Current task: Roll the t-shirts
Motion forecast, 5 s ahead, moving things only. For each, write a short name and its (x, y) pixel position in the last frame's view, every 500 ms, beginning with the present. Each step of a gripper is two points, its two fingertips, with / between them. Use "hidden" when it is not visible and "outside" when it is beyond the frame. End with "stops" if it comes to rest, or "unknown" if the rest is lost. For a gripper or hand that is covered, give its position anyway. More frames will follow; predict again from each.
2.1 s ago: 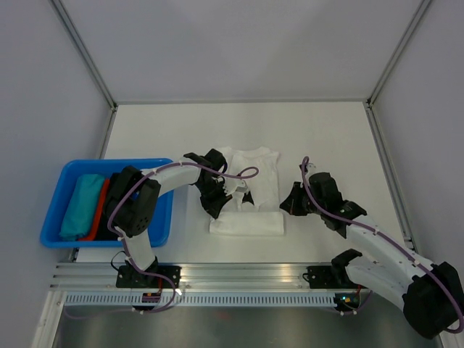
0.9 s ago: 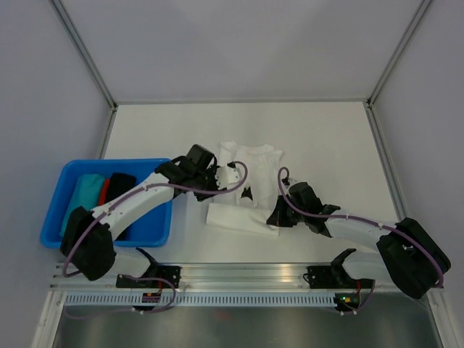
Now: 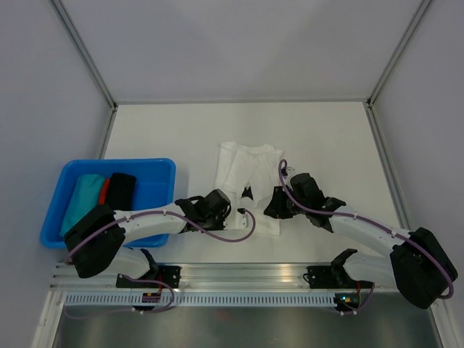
white t-shirt: (246, 191) (245, 192) (244, 193) (241, 193) (238, 201) (241, 197) (241, 195) (240, 193) stops
robot's left gripper: (214, 221)/(214, 221) (211, 225)/(211, 225) (209, 225)/(209, 225) (210, 226)/(210, 226) (205, 235)/(205, 235) (208, 224)/(208, 224) (210, 220)/(210, 220) (209, 220)/(209, 220) (208, 219)/(208, 219) (205, 223)/(205, 223) (208, 208)/(208, 209)
robot's right gripper: (264, 212)/(267, 212) (273, 206)/(281, 197) (270, 245)/(270, 230) (268, 231)/(268, 231) (268, 230)/(268, 230) (271, 221)/(272, 218) (268, 201)/(276, 192) (268, 214)/(276, 207) (265, 219)/(266, 219) (265, 225)/(265, 225) (266, 213)/(266, 213)

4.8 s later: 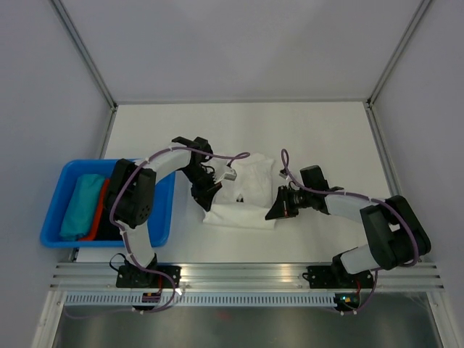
white t-shirt: (240, 191) (239, 188) (240, 184) (240, 182) (241, 192) (241, 194) (241, 194) (240, 192) stops
robot's left gripper: (209, 209)/(209, 210) (209, 206)/(209, 208) (209, 189)/(212, 200) (210, 197)/(211, 205) (211, 215)/(211, 215) (212, 215)/(212, 215) (211, 214)/(211, 214) (210, 210)/(211, 213) (209, 182)/(211, 197) (214, 209)/(211, 229) (214, 214)/(214, 214)
robot's right gripper: (266, 218)/(267, 218) (268, 210)/(272, 210) (269, 206)/(269, 206) (269, 206)/(269, 206) (274, 217)/(274, 217) (277, 211)/(282, 212) (270, 203)/(270, 203) (256, 210)/(256, 210) (252, 205)/(252, 205) (252, 204)/(252, 204) (252, 200)/(252, 200)

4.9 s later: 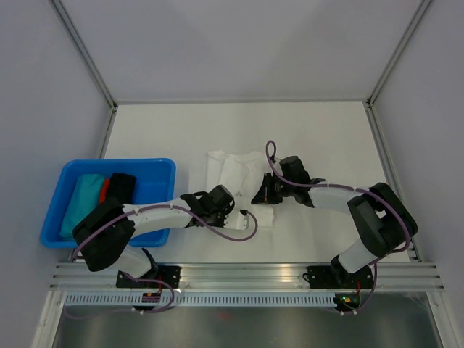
white t-shirt: (239, 190) (239, 186) (235, 188) (234, 189) (234, 197) (233, 205) (231, 207) (231, 207) (231, 209) (232, 212) (236, 215)
robot's left gripper: (213, 213)/(213, 217) (213, 208)/(213, 208) (212, 212)/(212, 212) (212, 213)/(212, 213) (205, 223)/(205, 223) (206, 217)/(206, 218) (205, 214)/(205, 215) (205, 213)/(205, 214) (203, 209)/(203, 216) (201, 221)/(201, 221) (201, 214)/(202, 219)
robot's right gripper: (252, 201)/(252, 201) (259, 191)/(263, 189) (262, 222)/(265, 205) (265, 223)/(266, 207) (263, 223)/(263, 223) (266, 225)/(266, 223) (262, 210)/(267, 203) (259, 216)/(266, 212) (259, 217)/(259, 217) (262, 223)/(262, 223) (267, 228)/(267, 228)

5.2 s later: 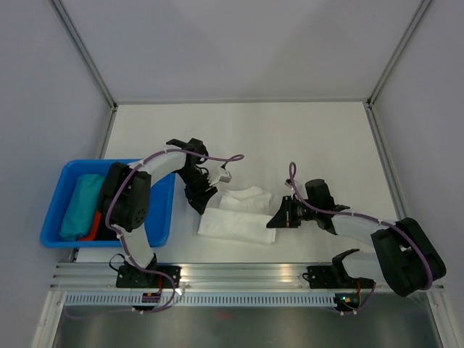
white t-shirt: (236, 215) (236, 212) (236, 211) (235, 210) (233, 210) (230, 209) (228, 209) (228, 216) (228, 223) (228, 229) (228, 231)
robot's left gripper: (201, 206)/(203, 213) (217, 193)/(216, 215) (212, 219)/(209, 236) (213, 222)/(213, 222) (210, 222)/(210, 222) (209, 222)/(209, 223) (208, 223)/(208, 223) (207, 229)/(207, 229) (203, 231)/(203, 232) (206, 226)/(205, 228) (203, 225)/(203, 226)
robot's right gripper: (268, 226)/(268, 226) (266, 220)/(266, 220) (266, 219)/(266, 219) (273, 208)/(279, 207) (263, 230)/(265, 214) (257, 230)/(262, 205) (255, 232)/(257, 209) (256, 225)/(256, 225) (252, 242)/(252, 241) (259, 236)/(264, 231) (258, 235)/(265, 229)

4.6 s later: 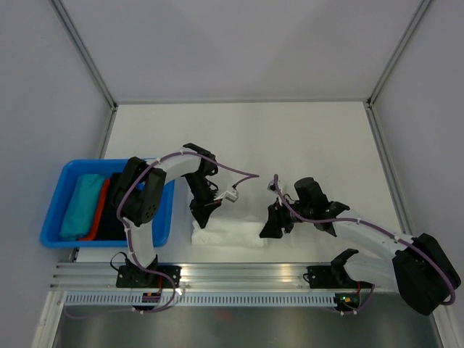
white t-shirt: (228, 231) (228, 231) (230, 233) (234, 231) (237, 221) (239, 219) (240, 216) (240, 211) (240, 207) stops
robot's left gripper: (204, 226)/(204, 227) (203, 225)/(202, 226) (204, 218)/(202, 226) (203, 227)/(203, 227) (207, 208)/(207, 209) (212, 163)/(216, 187) (240, 201)/(235, 225) (243, 203)/(238, 226) (241, 198)/(240, 213) (242, 199)/(244, 222) (241, 153)/(255, 175)
robot's right gripper: (260, 235)/(265, 229) (258, 228)/(259, 228) (261, 233)/(261, 233) (267, 236)/(267, 236) (270, 221)/(270, 221) (271, 222)/(271, 222) (272, 218)/(272, 218) (271, 212)/(271, 213) (270, 198)/(283, 208) (272, 207)/(286, 218) (284, 187)/(297, 196)

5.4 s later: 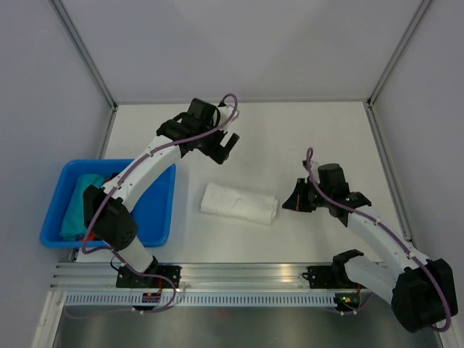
white t-shirt: (239, 204) (239, 204) (229, 194) (214, 182) (213, 182) (213, 184) (214, 191) (214, 193) (214, 193) (219, 191) (219, 191)
robot's left gripper: (208, 142)/(227, 157) (194, 155)/(213, 168) (193, 162)/(211, 175) (194, 162)/(214, 172) (204, 166)/(224, 175) (209, 174)/(228, 182) (212, 185)/(230, 196) (205, 182)/(223, 195) (202, 188)/(211, 210) (196, 202)/(193, 226) (196, 206)/(192, 225)
robot's right gripper: (283, 205)/(283, 205) (268, 234)/(268, 234) (254, 202)/(254, 202) (236, 178)/(236, 178) (263, 170)/(278, 174) (271, 185)/(286, 189) (273, 187)/(289, 191) (271, 187)/(288, 191) (233, 152)/(248, 152) (232, 170)/(246, 170) (233, 174)/(245, 174)

